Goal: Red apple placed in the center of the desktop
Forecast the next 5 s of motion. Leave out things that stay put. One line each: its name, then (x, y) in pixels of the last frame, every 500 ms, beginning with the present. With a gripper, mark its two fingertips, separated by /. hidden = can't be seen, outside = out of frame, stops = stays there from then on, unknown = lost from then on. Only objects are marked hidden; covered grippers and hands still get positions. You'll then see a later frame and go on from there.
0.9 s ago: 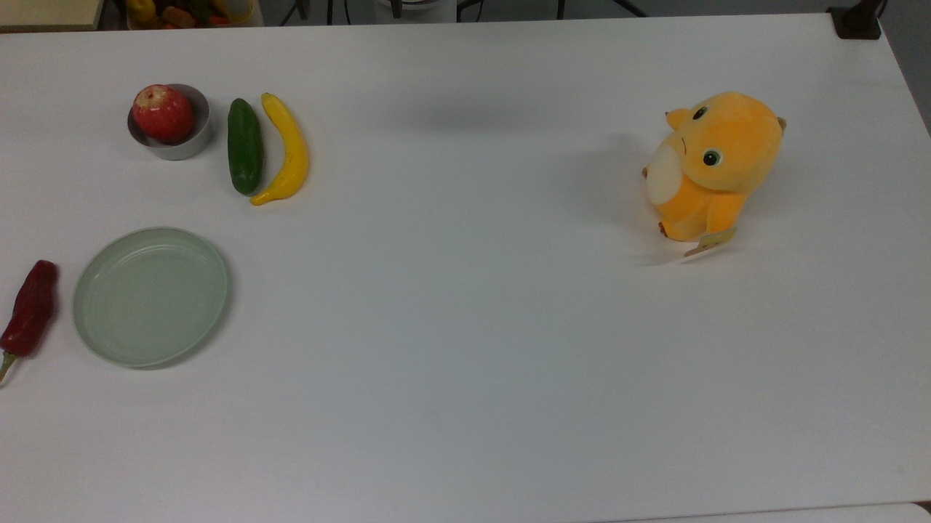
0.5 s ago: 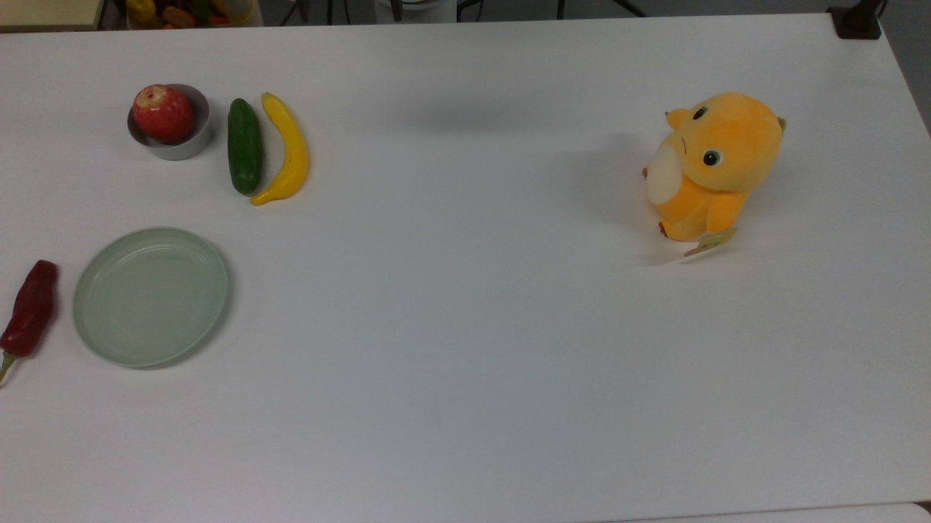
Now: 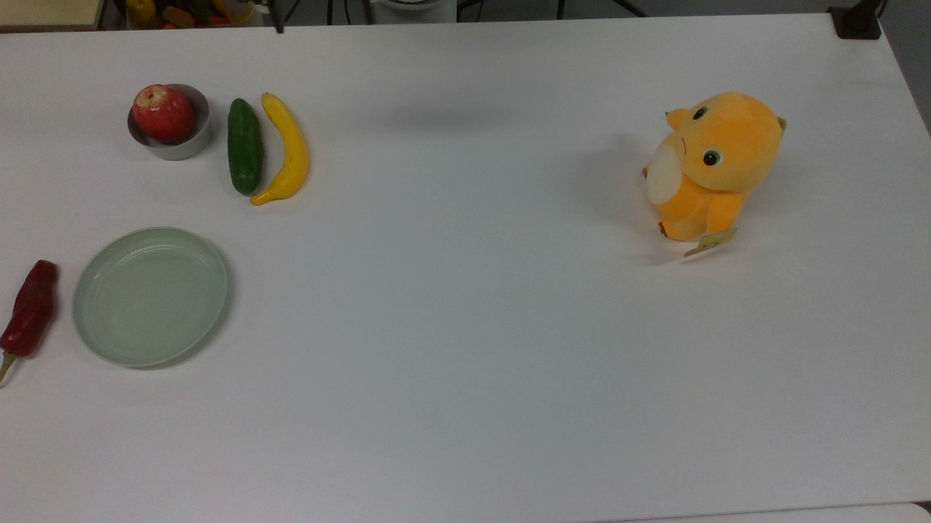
red apple: (163, 113) (163, 113) (163, 113) (163, 113) (163, 113) (164, 113) (162, 100) (182, 86) (270, 70) (365, 103) (415, 174)
gripper: (283, 30)/(365, 22) (176, 47)/(250, 29) (114, 88)/(182, 77) (111, 103)/(174, 92) (125, 106)/(185, 94) (137, 110)/(187, 100) (138, 109)/(185, 98) (128, 74)/(180, 60) (221, 56)/(276, 37) (335, 102)/(387, 84) (392, 172)/(439, 158)

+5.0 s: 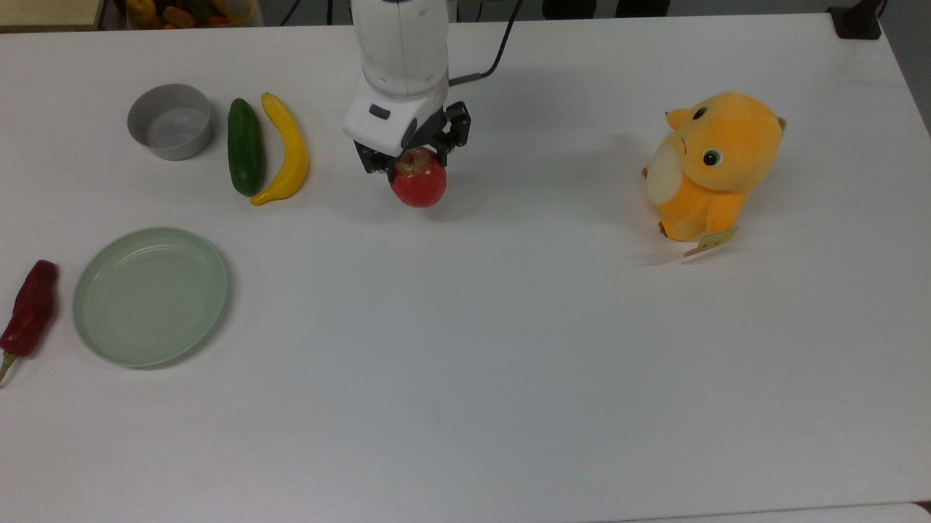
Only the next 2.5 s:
red apple: (417, 177) (425, 197) stops
gripper: (393, 174)/(441, 160) (404, 196)/(449, 183) (395, 194)/(456, 180) (381, 145)/(454, 136) outside (359, 24)/(443, 19)

